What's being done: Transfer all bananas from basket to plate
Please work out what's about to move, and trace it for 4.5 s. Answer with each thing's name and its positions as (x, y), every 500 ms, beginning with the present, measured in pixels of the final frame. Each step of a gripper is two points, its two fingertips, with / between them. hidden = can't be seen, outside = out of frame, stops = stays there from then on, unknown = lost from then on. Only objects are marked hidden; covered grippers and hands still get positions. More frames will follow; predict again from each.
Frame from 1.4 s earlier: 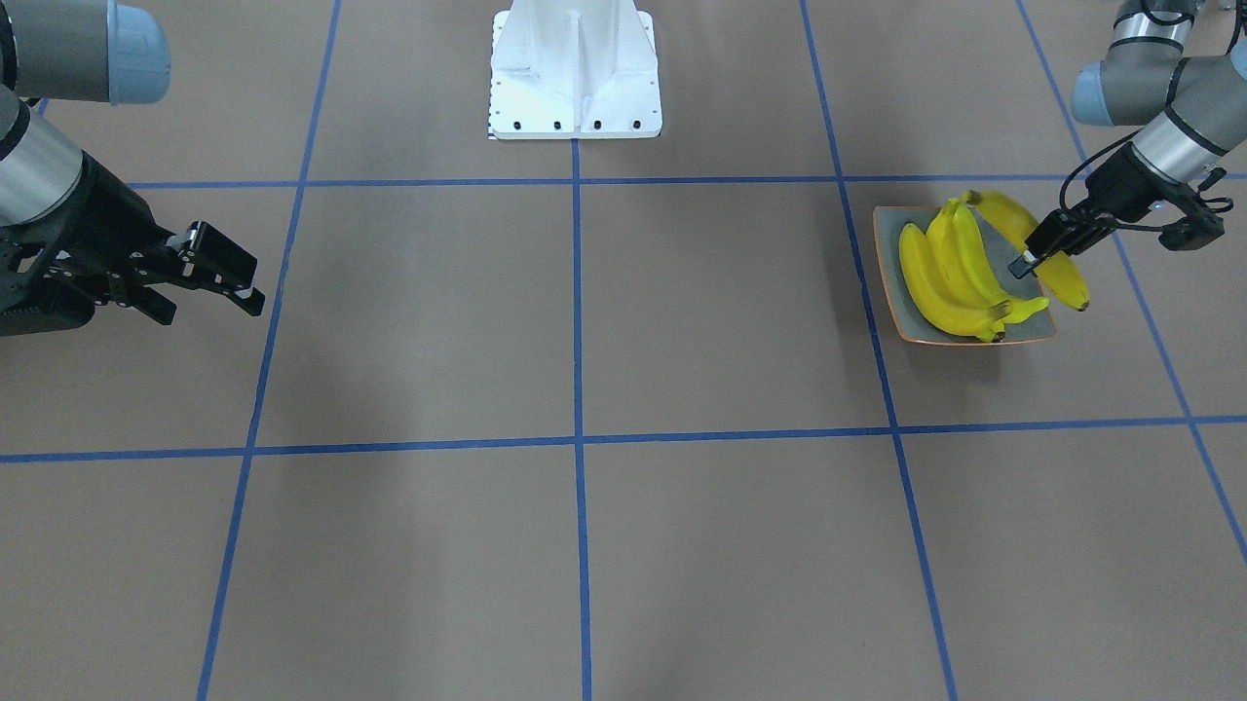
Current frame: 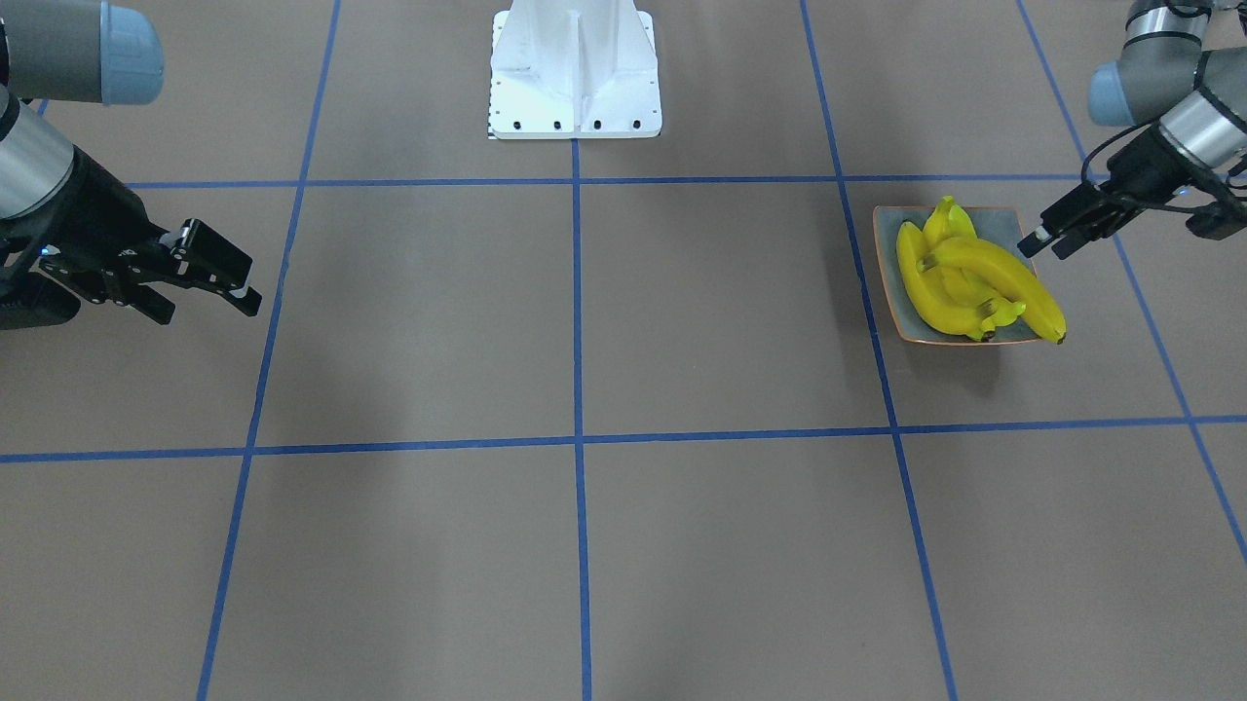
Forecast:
robot's left gripper: (1048, 258)/(1017, 256) (1166, 251)/(1132, 237) outside/(1224, 279) outside/(1232, 289) outside/(1229, 254) outside/(1225, 244) outside/(1200, 234) stops
robot's right gripper: (255, 309)/(175, 317) (110, 345)/(28, 340) outside outside outside outside stops

